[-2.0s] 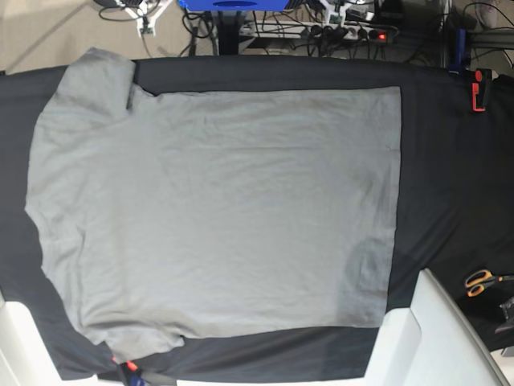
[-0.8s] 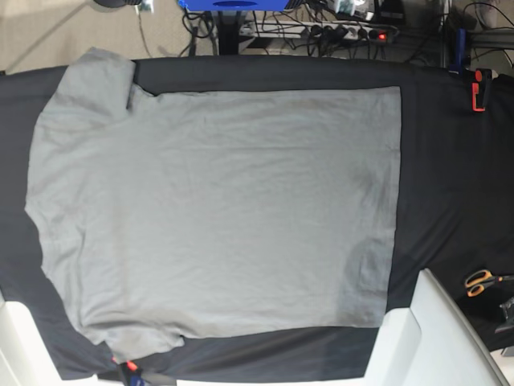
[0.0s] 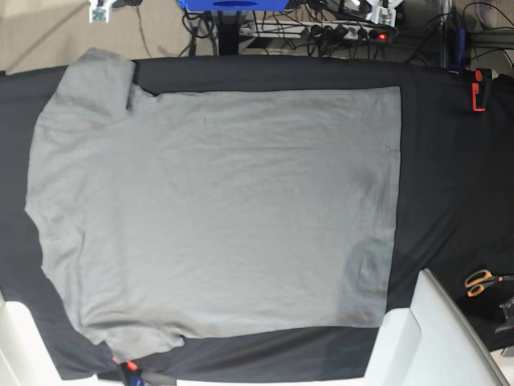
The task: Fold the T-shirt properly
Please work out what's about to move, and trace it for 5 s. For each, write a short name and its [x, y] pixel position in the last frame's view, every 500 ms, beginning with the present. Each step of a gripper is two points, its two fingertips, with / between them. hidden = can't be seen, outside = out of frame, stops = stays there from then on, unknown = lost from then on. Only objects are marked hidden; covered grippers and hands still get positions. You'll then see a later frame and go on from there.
robot's left gripper: [363, 11]/[363, 11] [412, 57]/[412, 57] [432, 102]/[424, 101] [441, 101]/[434, 101] [441, 96]/[434, 96] [437, 102]/[431, 103] [428, 89]/[410, 95] [405, 91]/[387, 95] [401, 100]/[385, 106] [387, 101]/[386, 101] [386, 114]/[385, 114]
robot's right gripper: outside [83, 42]/[83, 42] [99, 115]/[66, 116] [71, 108]/[47, 95] [75, 101]/[53, 86] [83, 98]/[67, 89] [79, 89]/[78, 88] [78, 89]/[78, 88] [78, 89]/[78, 88] [78, 89]/[78, 89] [69, 112]/[68, 112]

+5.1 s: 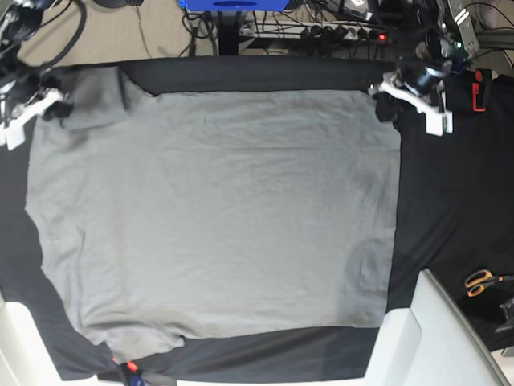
grey T-shirt: [210, 208] [211, 222] [212, 235] [213, 249] [214, 251] [214, 253] stops
robot's left gripper: [383, 120]/[382, 120] [391, 159]/[390, 159] [391, 178]/[390, 179] [405, 205]/[403, 206] [385, 212]/[384, 212] [386, 237]/[385, 238] [388, 239]/[387, 239] [388, 252]/[386, 253] [419, 233]/[375, 237] [405, 160]/[386, 168] [407, 165]/[389, 172]
robot's right gripper: [65, 119]/[64, 118] [56, 159]/[56, 159] [48, 204]/[47, 203] [78, 226]/[78, 226] [79, 247]/[78, 246] [79, 259]/[78, 259] [86, 274]/[85, 274] [85, 284]/[79, 281] [57, 279]/[46, 263] [47, 197]/[50, 171] [42, 217]/[41, 192]

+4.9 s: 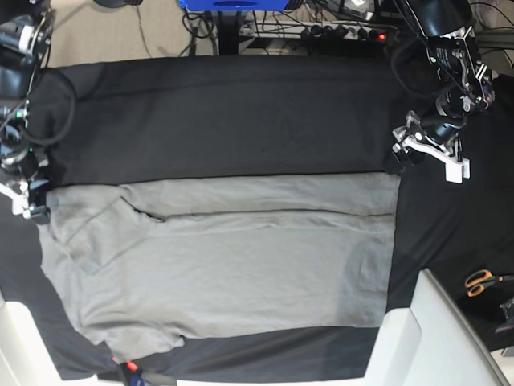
grey T-shirt: [217, 257] [217, 257] [217, 257] [217, 257] [218, 247] [220, 230] [222, 213] [223, 183] [223, 173] stops
robot's left gripper: [407, 165]/[390, 172] [399, 160]/[383, 169] [394, 178]/[381, 192] [384, 192]/[373, 205] [385, 186]/[385, 186] [393, 175]/[392, 176] [399, 141]/[398, 142] [401, 109]/[401, 109] [404, 100]/[404, 101] [407, 95]/[401, 97] [487, 102]/[469, 113]
robot's right gripper: [42, 214]/[42, 188] [47, 199]/[47, 198] [48, 199]/[48, 198] [48, 199]/[48, 198] [45, 203]/[44, 202] [36, 189]/[36, 188] [40, 151]/[40, 150] [41, 112]/[41, 111] [40, 105]/[39, 105] [41, 109]/[39, 98] outside

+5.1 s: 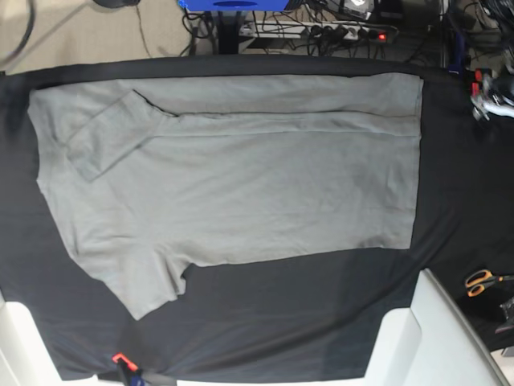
robot's left gripper: [500, 128]/[481, 139] [468, 163]/[445, 166] [469, 169]/[446, 172] [469, 169]/[446, 172] [469, 169]/[446, 172] [446, 166]/[422, 167] [447, 168]/[423, 169] [447, 169]/[423, 170] [449, 168]/[425, 170] [449, 169]/[425, 170] [451, 193]/[427, 197]
robot's right gripper: outside [42, 230]/[20, 222] [70, 226]/[47, 219] [63, 219]/[62, 219] [62, 221]/[61, 221] [62, 212]/[61, 213] [65, 174]/[64, 174] [73, 227]/[40, 226] [95, 242]/[68, 235] [105, 240]/[86, 235] [105, 236]/[104, 236]

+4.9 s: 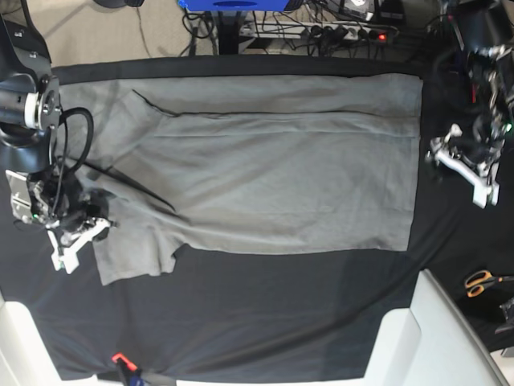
robot's left gripper: [453, 176]/[429, 179] [436, 239]/[413, 245] [420, 222]/[398, 231] [407, 215]/[385, 222] [390, 215]/[389, 215] [407, 190]/[406, 191] [426, 190]/[397, 196] [427, 210]/[400, 220] [417, 217]/[391, 229] [406, 218]/[396, 223] [401, 218]/[400, 218]

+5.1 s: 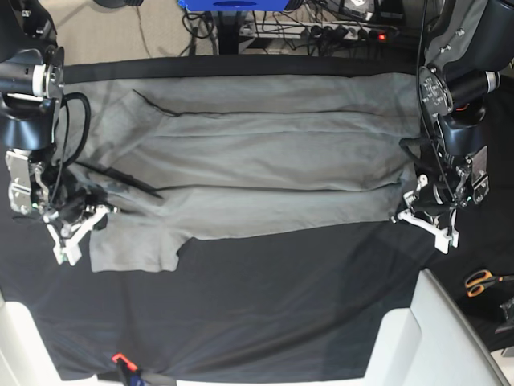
grey T-shirt: [222, 157] [224, 162] [227, 167] [230, 172] [227, 165] [223, 155] [221, 147] [222, 144] [222, 142] stops
robot's left gripper: [401, 219]/[400, 219] [406, 242]/[405, 242] [418, 276]/[417, 276] [418, 274]/[417, 274] [417, 251]/[416, 251] [415, 220]/[414, 219] [411, 190]/[410, 190] [410, 182]/[409, 181] [395, 167]/[394, 167] [401, 168]/[400, 167] [452, 178]/[415, 167]
robot's right gripper: [103, 229]/[102, 229] [99, 258]/[99, 258] [95, 282]/[94, 282] [95, 283]/[94, 283] [92, 269]/[91, 269] [95, 229]/[94, 229] [87, 217]/[86, 217] [88, 183]/[87, 183] [88, 177]/[87, 177] [85, 173]/[70, 174] [73, 192]/[43, 188]

